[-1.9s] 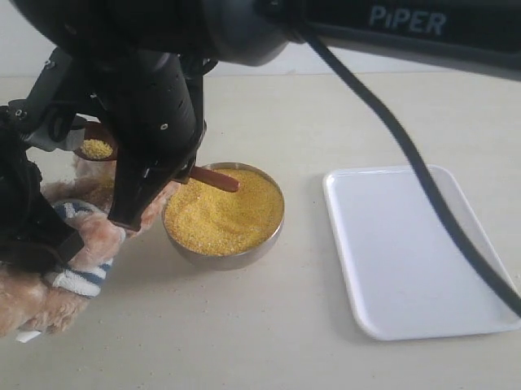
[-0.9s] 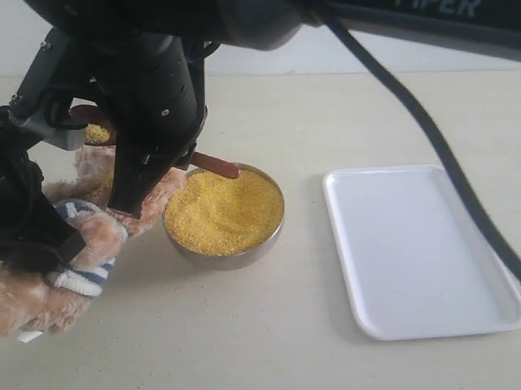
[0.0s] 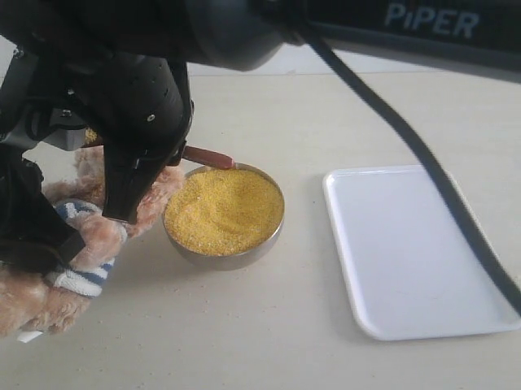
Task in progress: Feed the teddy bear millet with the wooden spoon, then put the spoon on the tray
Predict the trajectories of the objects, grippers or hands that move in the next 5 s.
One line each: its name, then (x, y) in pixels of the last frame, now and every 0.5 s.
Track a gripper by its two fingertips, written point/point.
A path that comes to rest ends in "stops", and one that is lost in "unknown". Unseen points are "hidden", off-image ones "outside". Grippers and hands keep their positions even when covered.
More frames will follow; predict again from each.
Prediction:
dark wooden spoon: (143, 141) (142, 137) (145, 143) (154, 155) (155, 148) (145, 150) (147, 149) (147, 144) (147, 139) (147, 134) (148, 135)
teddy bear in striped shirt: (72, 244) (72, 244) (71, 246) (69, 249) (69, 249) (72, 251) (81, 257) (80, 253) (79, 250) (78, 247) (76, 247)
robot's left gripper: (41, 268)/(52, 274) (41, 268)/(52, 274) (34, 270)/(45, 277) (26, 272)/(36, 279) (26, 271)/(35, 279) (31, 274)/(39, 282) (45, 284)/(53, 292) (40, 277)/(48, 285) (40, 277)/(48, 285) (36, 276)/(43, 284) (26, 278)/(33, 286)
robot's right gripper: (169, 160)/(172, 149) (169, 155)/(172, 144) (166, 155)/(169, 143) (188, 173)/(190, 162) (184, 162)/(185, 150) (175, 161)/(175, 148) (177, 156)/(177, 144) (183, 154)/(183, 143) (183, 145)/(182, 134) (182, 139)/(181, 128) (186, 144)/(184, 133)

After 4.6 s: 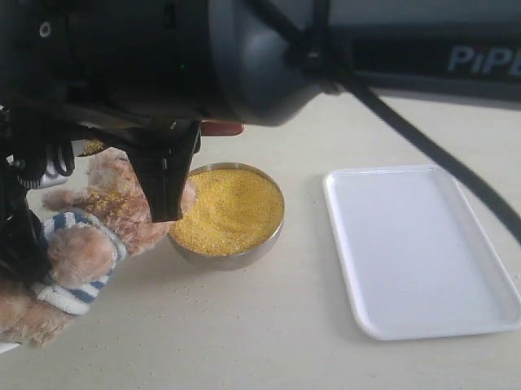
dark wooden spoon: (147, 134) (148, 135) (150, 136) (152, 136) (155, 140) (157, 147) (156, 148) (158, 147) (165, 143) (171, 140) (192, 125)
robot's left gripper: (34, 275)/(41, 283) (25, 278)/(32, 286) (24, 278)/(31, 287) (24, 278)/(31, 287) (24, 278)/(31, 287) (22, 280)/(28, 288) (21, 279)/(27, 288) (21, 279)/(27, 288) (26, 282)/(32, 290) (27, 281)/(34, 289) (19, 276)/(27, 284)
robot's right gripper: (181, 138)/(181, 127) (188, 149)/(186, 137) (181, 145)/(179, 133) (175, 133)/(172, 121) (177, 132)/(174, 121) (173, 132)/(169, 120) (172, 129)/(169, 117) (173, 140)/(171, 128) (170, 153)/(168, 141) (195, 150)/(196, 139) (223, 138)/(225, 128)

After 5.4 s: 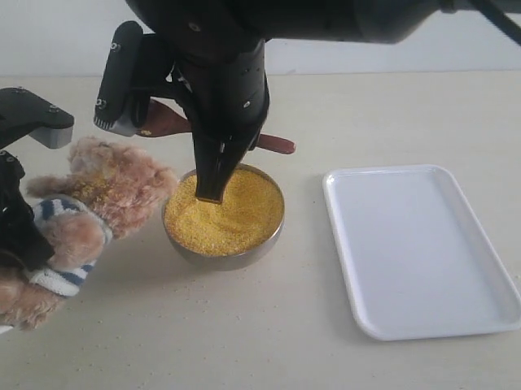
dark wooden spoon: (209, 132) (233, 145) (259, 140) (294, 133) (331, 138) (356, 185) (367, 204) (387, 233) (396, 248) (393, 243) (392, 241)
teddy bear in striped shirt: (70, 230) (61, 214) (43, 196) (33, 187) (32, 198) (31, 205) (33, 210) stops
robot's left gripper: (19, 259)/(28, 266) (21, 244)/(31, 250) outside/(5, 233) outside outside/(4, 232) (3, 239)/(13, 239) (6, 239)/(16, 240) (9, 245)/(19, 245) (10, 245)/(19, 245) (12, 240)/(21, 241) (12, 240)/(21, 241)
robot's right gripper: (234, 145)/(237, 135) (258, 164)/(262, 155) (277, 164)/(282, 156) (311, 155)/(317, 149) (335, 147)/(342, 143) (366, 213)/(374, 209) (372, 217)/(380, 214) (398, 255)/(406, 252) (402, 269)/(410, 267) (398, 264)/(407, 261) (397, 261)/(405, 259)

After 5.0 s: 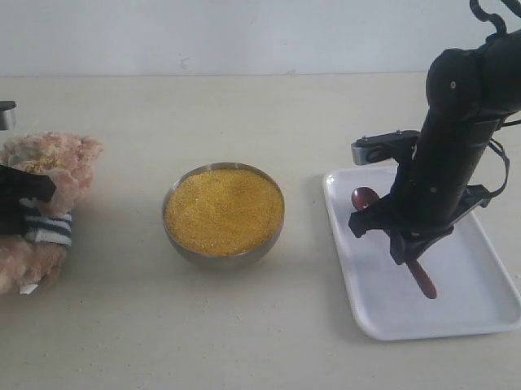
dark wooden spoon: (392, 241) (392, 240) (394, 244) (390, 246) (387, 244) (385, 245) (381, 246) (376, 247) stops
teddy bear in striped shirt: (34, 210) (34, 210) (37, 211) (39, 213) (41, 215) stops
robot's left gripper: (12, 240)/(21, 241) (12, 240)/(21, 240) (0, 240)/(38, 240) (1, 238)/(41, 238) outside/(56, 232) outside/(55, 212) outside/(47, 180) outside/(45, 165) outside outside outside
robot's right gripper: (397, 261)/(405, 259) (396, 260)/(404, 258) (397, 265)/(408, 262) (390, 267)/(414, 262) (388, 265)/(413, 259) (384, 266)/(423, 256) (368, 247)/(404, 240) (370, 202)/(400, 196) (406, 88)/(406, 88) (483, 8)/(483, 8) outside

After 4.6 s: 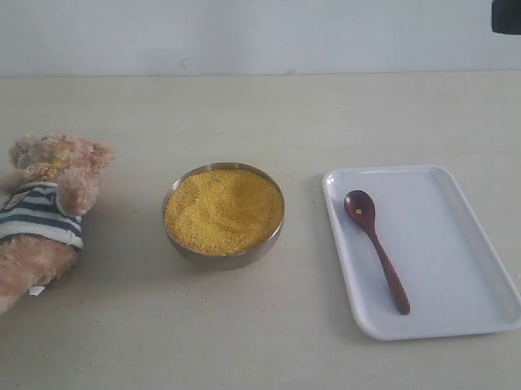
robot's right gripper: (502, 15)/(502, 15) outside outside outside outside outside outside outside outside outside outside

